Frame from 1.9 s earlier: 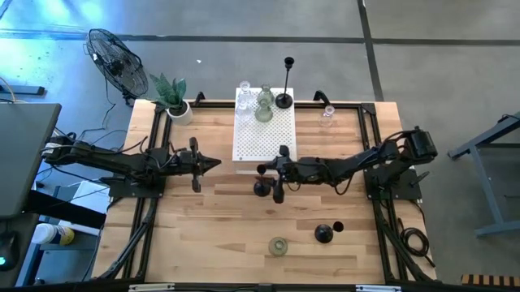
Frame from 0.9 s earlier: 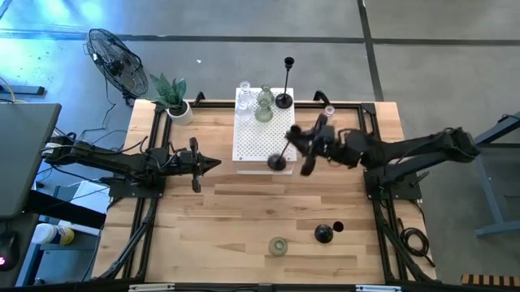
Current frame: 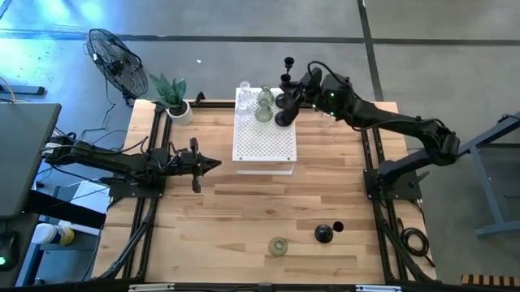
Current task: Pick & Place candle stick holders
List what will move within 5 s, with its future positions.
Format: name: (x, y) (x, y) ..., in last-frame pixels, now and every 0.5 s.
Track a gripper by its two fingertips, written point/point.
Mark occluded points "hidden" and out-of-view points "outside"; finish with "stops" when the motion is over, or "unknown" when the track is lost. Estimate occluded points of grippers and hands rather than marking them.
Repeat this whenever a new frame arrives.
short black candlestick holder: (327, 232) (327, 232) (327, 232) (327, 232) (327, 232) (327, 232) (327, 232) (327, 232) (327, 232) (327, 232) (301, 213)
robot's right gripper: (279, 86)/(281, 84) (281, 83)/(283, 81) (281, 85)/(287, 79) (296, 85)/(304, 78) (297, 129)/(297, 128) (321, 213)/(321, 213) (348, 242)/(348, 242) (343, 240)/(349, 232) (331, 230)/(339, 217) (329, 228)/(333, 221) (307, 207)/(310, 200)

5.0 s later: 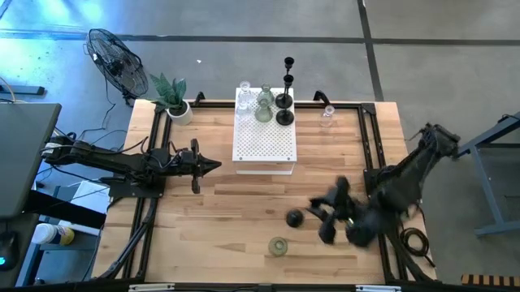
short black candlestick holder: (301, 213) (287, 142) (287, 125) stops
robot's right gripper: (307, 207)/(310, 200) (289, 135)/(292, 128) (283, 113)/(286, 107) (282, 112)/(285, 107) (283, 110)/(286, 104) (282, 110)/(286, 102) (280, 106)/(285, 96) (304, 109)/(307, 104) (290, 195)/(290, 195) (286, 245)/(286, 233) (282, 256)/(281, 236)

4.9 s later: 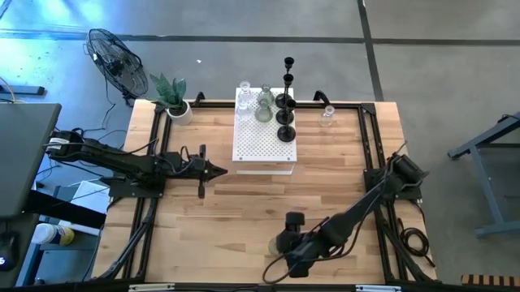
green glass candle holder: (278, 246) (278, 246) (278, 246) hidden hidden hidden hidden hidden (259, 141) stops
robot's right gripper: (282, 256)/(281, 236) (278, 251)/(276, 234) (277, 249)/(276, 238) (273, 249)/(273, 238) (251, 199)/(255, 188) (250, 136)/(257, 129) (251, 136)/(258, 129) (253, 136)/(260, 128) (253, 135)/(261, 126) (251, 132)/(260, 122) (251, 142)/(256, 134)

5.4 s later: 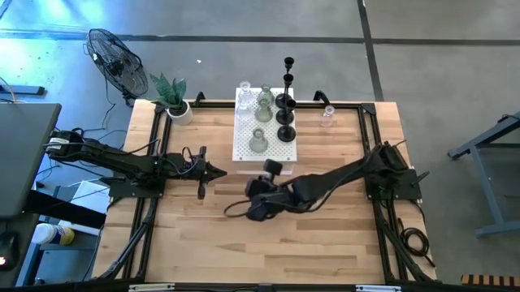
green glass candle holder: (258, 141) (258, 141) (259, 140) (261, 134) (262, 133) (262, 131) stops
robot's right gripper: (249, 182)/(250, 181) (248, 159)/(248, 159) (252, 148)/(252, 148) (255, 140)/(255, 140) (262, 143)/(262, 143) (263, 137)/(263, 137) (256, 139)/(256, 139) (261, 132)/(261, 132) (257, 145)/(257, 145) (267, 197)/(267, 197) (309, 169)/(309, 169)

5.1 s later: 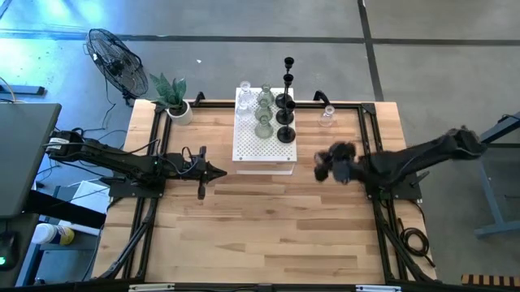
clear glass candle holder: (327, 117) (327, 117) (327, 117) (327, 117) (324, 127) (316, 153) (308, 179) (295, 195) (272, 196) (253, 196) (252, 197)
robot's right gripper: (317, 156)/(317, 155) (330, 119)/(340, 117) (321, 118)/(336, 115) (320, 111)/(332, 110) (320, 111)/(327, 110) (317, 120)/(323, 118) (312, 166)/(316, 160) (285, 198)/(288, 191) (253, 199)/(256, 191) (248, 196)/(250, 188) (248, 197)/(250, 187)

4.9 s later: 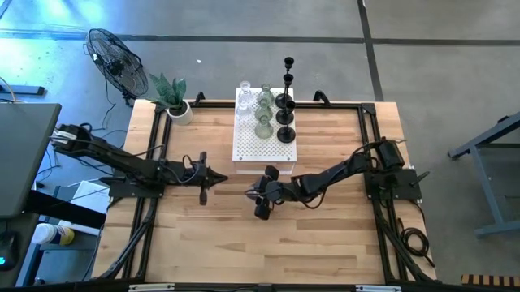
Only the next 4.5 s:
clear glass candle holder: (252, 197) (252, 197) (252, 197) (252, 197) (252, 197) (252, 197) (251, 197) (251, 190) (251, 154) (247, 116)
robot's left gripper: (228, 178)/(228, 178) (229, 181)/(229, 181) (229, 185)/(229, 185) (246, 191)/(248, 200) (246, 178)/(252, 197) (249, 179)/(255, 197) (252, 184)/(255, 193) (255, 186)/(257, 196) (250, 147)/(255, 158) (242, 118)/(249, 127)
robot's right gripper: (248, 196)/(250, 188) (247, 196)/(251, 181) (272, 212)/(272, 203) (291, 211)/(291, 209) (293, 214)/(293, 214) stops

